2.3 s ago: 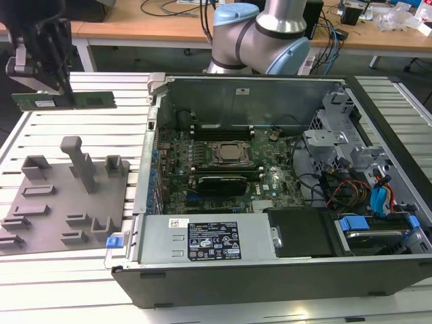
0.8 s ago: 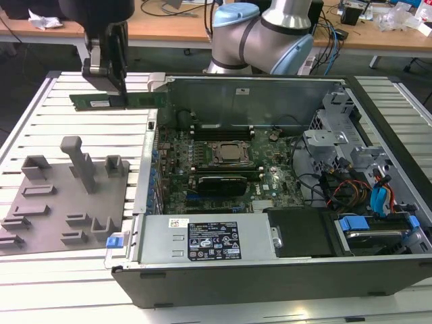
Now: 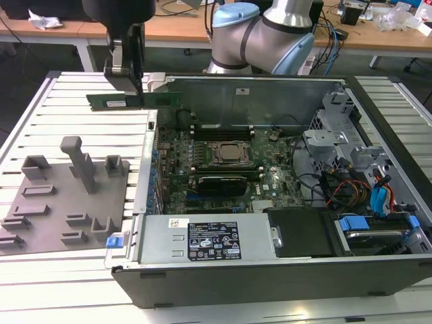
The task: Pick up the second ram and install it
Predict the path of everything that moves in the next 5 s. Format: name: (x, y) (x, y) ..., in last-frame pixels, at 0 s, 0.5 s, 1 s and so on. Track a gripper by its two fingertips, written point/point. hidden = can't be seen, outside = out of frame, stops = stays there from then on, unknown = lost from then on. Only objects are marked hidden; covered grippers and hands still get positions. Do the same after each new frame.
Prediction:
green RAM stick: (135, 101) (146, 101) (158, 101) (172, 101) (186, 101) (199, 101) (213, 101) (223, 101) (233, 101) (241, 102) (247, 103)
gripper: (139, 110)/(139, 112) (149, 110)/(148, 111) (162, 110)/(162, 111) (173, 109)/(173, 111) (189, 109)/(189, 111) (202, 109)/(202, 110) (212, 109)/(212, 110) (220, 108)/(220, 110) (231, 108)/(231, 110) (240, 108)/(240, 110) (248, 108)/(248, 110)

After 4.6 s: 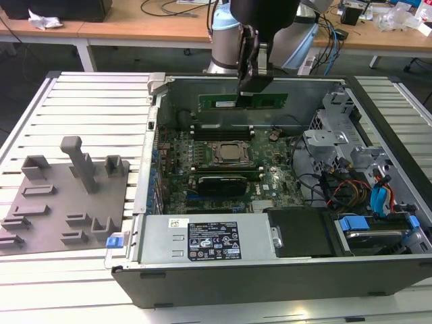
green RAM stick: (243, 102) (248, 104) (254, 106) (258, 108) (257, 112) (257, 116) (256, 119) (256, 123) (255, 127) (254, 131) (252, 135)
gripper: (241, 108)/(241, 110) (249, 108)/(249, 109) (251, 108)/(251, 110) (254, 114)/(254, 116) (253, 118)/(253, 119) (253, 121)/(253, 123) (252, 126)/(252, 127) (251, 130)/(251, 131) (251, 132)/(251, 134) (250, 136)/(250, 137) (249, 139)/(249, 141)

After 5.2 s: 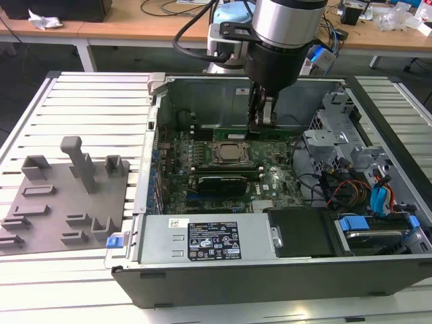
green RAM stick: (252, 135) (252, 135) (252, 137) (251, 139) (251, 140) (251, 142) (251, 143) (250, 144) (249, 146) (248, 148) (245, 149)
gripper: (249, 139)/(249, 141) (249, 139)/(249, 141) (249, 140)/(249, 142) (248, 143)/(248, 144) (248, 145)/(248, 146) (248, 146)/(248, 147) (248, 147)/(248, 148) (247, 148)/(247, 150) (247, 150)/(247, 151) (246, 152)/(247, 154) (244, 153)/(244, 155)

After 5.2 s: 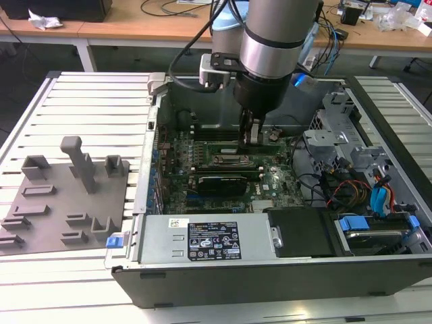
green RAM stick: (243, 150) (239, 151) (235, 153) (233, 155) (232, 158) (231, 162) (230, 165) stops
gripper: (241, 153)/(241, 155) (236, 154)/(236, 156) (233, 157)/(233, 159) (230, 160)/(230, 161) (230, 162)/(230, 163) (230, 166)/(230, 167) stops

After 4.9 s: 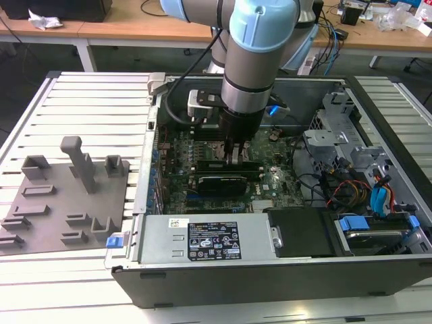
gripper: (228, 168)/(228, 170) (228, 168)/(228, 169) (228, 168)/(228, 170) (228, 169)/(228, 170) (228, 170)/(228, 171) (228, 169)/(228, 171) (228, 164)/(228, 168) (228, 160)/(229, 162) (229, 158)/(229, 158) (231, 158)/(231, 158) (245, 159)/(245, 159)

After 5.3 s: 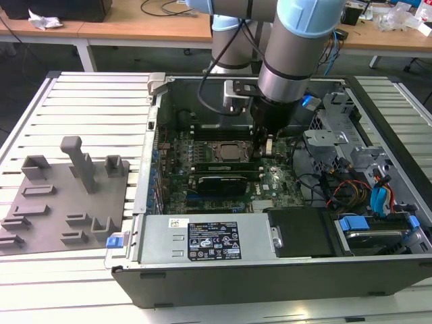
gripper: (254, 162)/(254, 162) (254, 163)/(254, 164) (255, 159)/(255, 159) (249, 159)/(249, 159) (231, 160)/(231, 160) (216, 162)/(216, 162) (205, 164)/(205, 164) (202, 166)/(202, 167) (202, 168)/(202, 168) (204, 164)/(204, 164) (216, 163)/(216, 164)

